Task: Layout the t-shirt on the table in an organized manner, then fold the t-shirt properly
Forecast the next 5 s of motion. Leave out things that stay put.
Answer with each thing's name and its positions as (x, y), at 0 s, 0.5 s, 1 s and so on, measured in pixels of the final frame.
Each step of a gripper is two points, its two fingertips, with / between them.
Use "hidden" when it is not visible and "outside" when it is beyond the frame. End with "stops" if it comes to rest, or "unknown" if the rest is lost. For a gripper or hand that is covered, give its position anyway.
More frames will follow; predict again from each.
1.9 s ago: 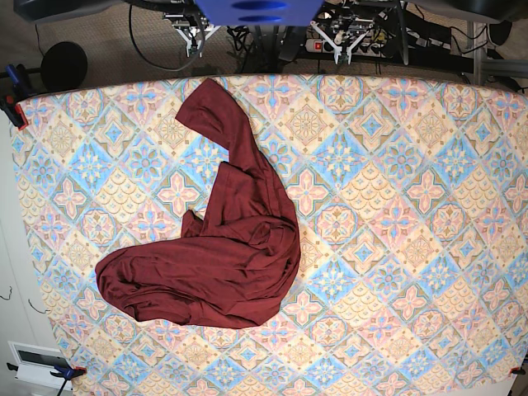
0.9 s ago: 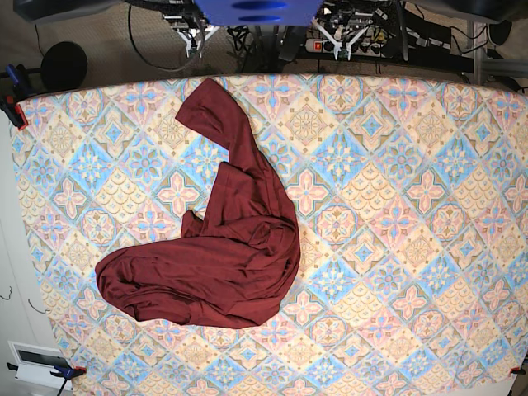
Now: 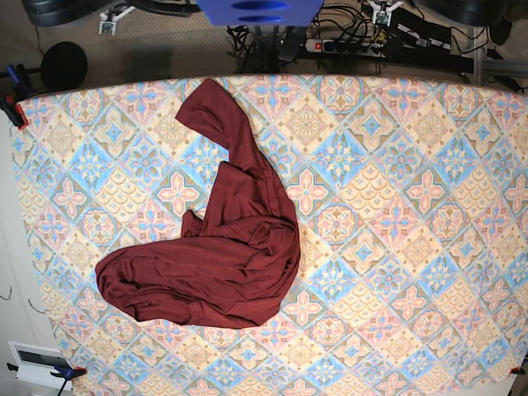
dark red t-shirt: (219, 239) (219, 239) (219, 239) (219, 239) (219, 239) (217, 237) (222, 219) (259, 179) (281, 172) (285, 173) (285, 173)
robot's left gripper: outside (389, 30)/(388, 30) (405, 110)/(405, 110) (380, 217)/(374, 215) (317, 255)/(294, 251) (277, 224)/(254, 212) (296, 156)/(295, 153) (413, 122)/(413, 119) (426, 155)/(425, 152) (427, 165)/(412, 150) (439, 131)/(420, 112)
robot's right gripper: (125, 3)/(125, 3) (72, 39)/(72, 39) (78, 92)/(78, 92) (130, 187)/(130, 187) (157, 206)/(145, 206) (161, 193)/(148, 192) (146, 196)/(133, 195) (149, 202)/(134, 201) (182, 221)/(165, 222) (217, 200)/(188, 205) (233, 211)/(206, 220)

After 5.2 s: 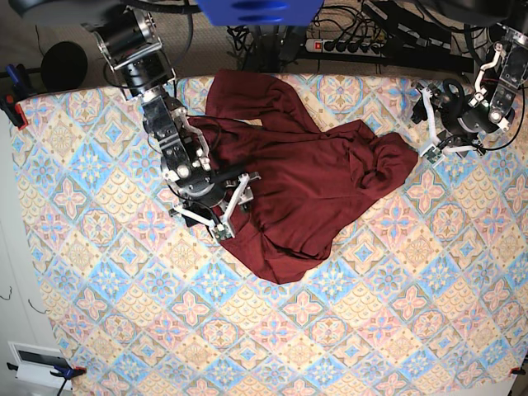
dark red t-shirt: (285, 173) (285, 173) (285, 173) (285, 173) (282, 175) (271, 182) (262, 188) (262, 186) (263, 187) (262, 189) (261, 191)
robot's left gripper: (439, 131)/(420, 113) (434, 129)/(415, 111) (429, 128)/(410, 110) (429, 128)/(410, 110) (429, 129)/(410, 111) (430, 131)/(410, 113) (462, 178)/(438, 169) (439, 197)/(415, 187) (426, 201)/(402, 190) (426, 199)/(402, 188) (425, 196)/(401, 185)
robot's right gripper: (240, 203)/(213, 212) (244, 206)/(218, 217) (240, 223)/(214, 234) (228, 233)/(203, 243) (226, 233)/(225, 234) (178, 278)/(177, 279) (166, 301)/(165, 301) (178, 273)/(160, 281) (168, 203)/(151, 210) (169, 194)/(152, 201) (141, 216)/(139, 217)

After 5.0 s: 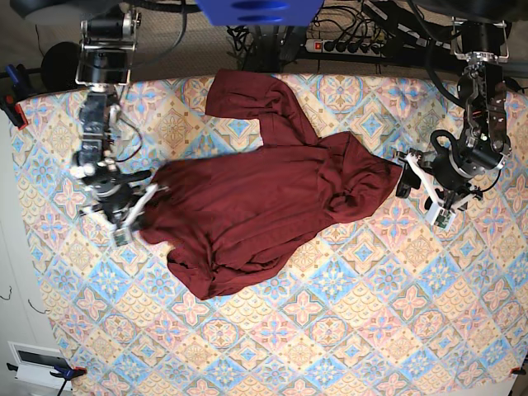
dark red t-shirt: (261, 191) (257, 193) (253, 193) (250, 188) (278, 205) (353, 255) (429, 305) (384, 301) (301, 312) (340, 294) (378, 276)
robot's left gripper: (425, 196)/(401, 185) (409, 233)/(384, 223) (348, 266)/(324, 254) (277, 251)/(259, 234) (277, 255)/(274, 253) (394, 362)/(390, 361) outside (406, 382)/(401, 380) outside (478, 322)/(464, 320) (450, 267)/(437, 264)
robot's right gripper: (141, 216)/(139, 217) (130, 255)/(128, 255) (92, 213)/(90, 214) (93, 204)/(91, 204) (94, 205)/(91, 205) (94, 226)/(92, 226) (98, 228)/(97, 228) (120, 221)/(120, 221) (107, 217)/(107, 217) (115, 217)/(115, 217) (174, 221)/(174, 221)

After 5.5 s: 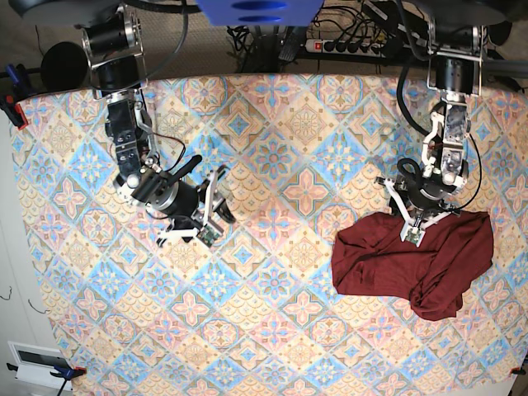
dark red t-shirt: (417, 258) (417, 253) (417, 247) (423, 234) (438, 219) (446, 219) (446, 217) (446, 217) (446, 217) (446, 217) (440, 216)
robot's left gripper: (412, 212)/(399, 207) (428, 218)/(414, 215) (423, 212)/(422, 212) (443, 141)/(442, 140) outside outside outside/(521, 168) (433, 243)/(414, 244) (388, 252)/(359, 246) (384, 250)/(375, 249) (353, 274)/(352, 274)
robot's right gripper: (224, 217)/(213, 228) (254, 221)/(244, 232) (254, 238)/(243, 250) (273, 209)/(265, 221) (288, 219)/(280, 232) (303, 225)/(293, 237) (310, 225)/(300, 236) (289, 216)/(280, 227) (272, 220)/(261, 231) (269, 218)/(259, 229) (242, 231)/(231, 242)

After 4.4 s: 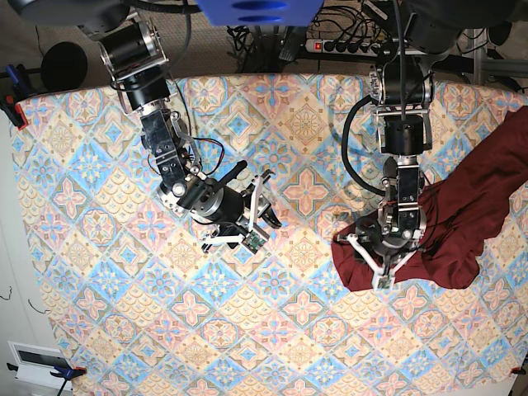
dark red t-shirt: (446, 217) (446, 217) (417, 211) (377, 204) (361, 209) (349, 218) (338, 227) (335, 248) (333, 266) stops
robot's left gripper: (382, 254)/(363, 252) (369, 264)/(368, 264) (260, 272)/(259, 271) (236, 196)/(233, 191) (325, 259)/(299, 233) (323, 247)/(300, 228) (299, 325)/(297, 323) outside (356, 348)/(325, 337) (381, 239)/(349, 229) (456, 236)/(427, 243)
robot's right gripper: (270, 219)/(260, 230) (259, 222)/(248, 233) (162, 244)/(149, 251) (138, 247)/(125, 253) (157, 241)/(144, 248) (160, 239)/(147, 247) (162, 219)/(149, 227) (166, 213)/(154, 221) (183, 201)/(171, 210) (192, 218)/(181, 228) (193, 219)/(181, 229)

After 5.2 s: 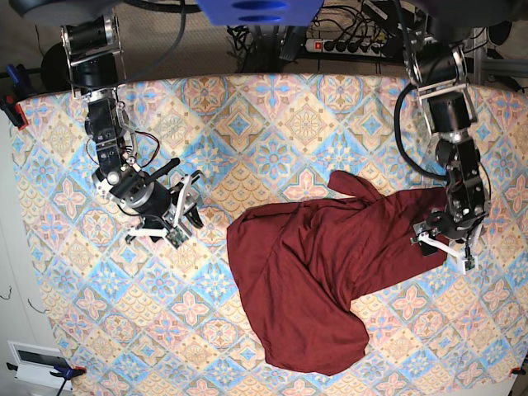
dark red t-shirt: (333, 266) (333, 266) (334, 266) (335, 266) (335, 266) (335, 266) (346, 273) (365, 283) (369, 281) stops
robot's left gripper: (451, 234)/(425, 244) (425, 246)/(398, 248) (477, 278)/(476, 278) (526, 270)/(525, 271) (448, 274)/(420, 279) (423, 258)/(395, 261) (421, 263)/(419, 264) (507, 308)/(503, 309) (498, 274)/(484, 280) (406, 225)/(390, 224) (402, 197)/(377, 194)
robot's right gripper: (194, 218)/(182, 228) (196, 208)/(185, 218) (199, 203)/(188, 213) (202, 195)/(191, 205) (207, 197)/(196, 207) (208, 200)/(196, 210) (203, 205)/(191, 215) (202, 206)/(190, 216) (203, 200)/(192, 211) (233, 196)/(222, 206) (255, 227)/(238, 241)

